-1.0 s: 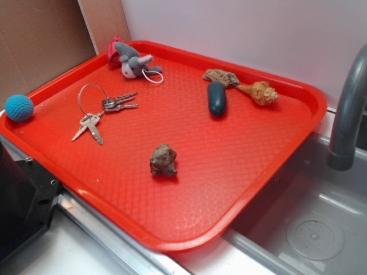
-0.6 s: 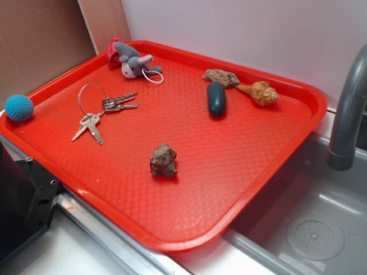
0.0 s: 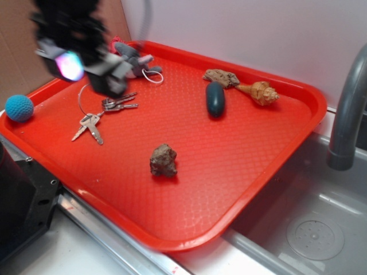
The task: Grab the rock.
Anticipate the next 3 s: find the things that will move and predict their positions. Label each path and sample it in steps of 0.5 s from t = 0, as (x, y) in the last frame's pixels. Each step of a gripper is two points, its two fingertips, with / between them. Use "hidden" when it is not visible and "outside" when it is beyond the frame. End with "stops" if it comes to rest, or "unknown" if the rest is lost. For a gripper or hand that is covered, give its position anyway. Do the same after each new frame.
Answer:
brown rough rock: (163, 160) (163, 160) (163, 160) (164, 161) (169, 166) (175, 166) (171, 157)
robot's right gripper: (71, 83)/(106, 95) (142, 114)/(177, 129) (153, 126)/(172, 149) (147, 137)/(162, 167) (157, 166)/(167, 204) (166, 161)/(183, 195) (164, 153)/(179, 181)

